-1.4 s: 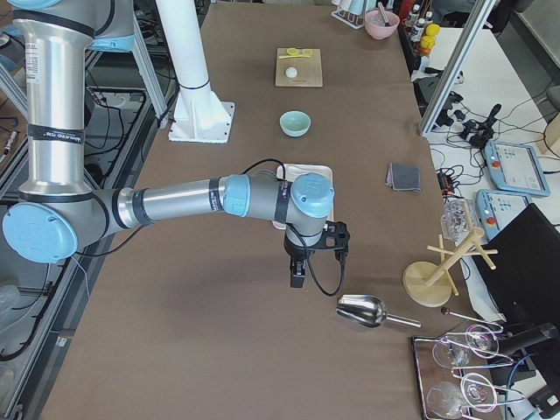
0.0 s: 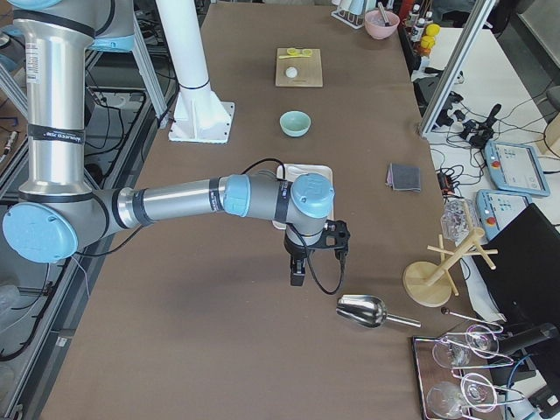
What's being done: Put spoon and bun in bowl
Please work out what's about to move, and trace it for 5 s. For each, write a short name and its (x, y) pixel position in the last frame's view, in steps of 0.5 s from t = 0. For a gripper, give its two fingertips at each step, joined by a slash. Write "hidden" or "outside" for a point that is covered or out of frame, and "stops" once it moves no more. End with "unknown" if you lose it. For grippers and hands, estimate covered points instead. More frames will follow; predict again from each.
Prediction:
white spoon: (304, 171) hidden hidden hidden (304, 171) (304, 171) (304, 171) (304, 171) (304, 170) (306, 165) (308, 160)
left gripper: (297, 286)/(297, 281) (307, 274)/(307, 269) (317, 262)/(317, 256) (327, 243)/(326, 237) (332, 203)/(332, 199) (321, 186)/(321, 182) (316, 182)/(316, 178) (313, 182)/(314, 178) (311, 181)/(312, 177) (314, 173)/(314, 170) (316, 165)/(316, 162)

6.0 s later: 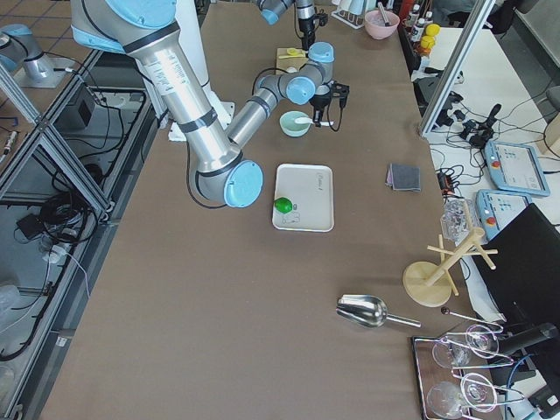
white spoon: (311, 122) (307, 116) (302, 110) (300, 107) (302, 114) (302, 119) (301, 123) (300, 125) (300, 125) (300, 125) hidden
left gripper: (318, 126)/(318, 123) (314, 120)/(314, 118) (311, 115)/(311, 112) (308, 112)/(308, 109) (310, 117)/(310, 115) (312, 122)/(312, 119) (316, 125)/(316, 121) (319, 133)/(319, 128) (322, 147)/(322, 142) (319, 149)/(319, 145) (320, 164)/(320, 159)
right gripper: (309, 58)/(309, 53) (303, 64)/(303, 60) (296, 70)/(296, 66) (292, 73)/(292, 69) (293, 64)/(293, 59) (296, 62)/(296, 58) (301, 66)/(301, 62) (302, 78)/(302, 73) (295, 99)/(295, 94) (294, 106)/(294, 102) (301, 93)/(301, 89)

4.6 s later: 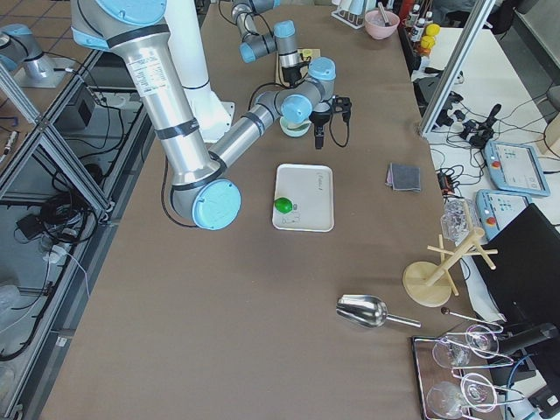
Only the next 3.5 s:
left gripper: (318, 150)/(318, 145) (321, 166)/(321, 162) (323, 183)/(323, 179) (324, 202)/(324, 198) (323, 232)/(323, 227) (321, 261)/(321, 255) (316, 277)/(316, 272) (311, 285)/(311, 280)
right gripper: (294, 108)/(294, 103) (303, 90)/(303, 86) (311, 73)/(311, 69) (318, 60)/(318, 55) outside outside outside outside

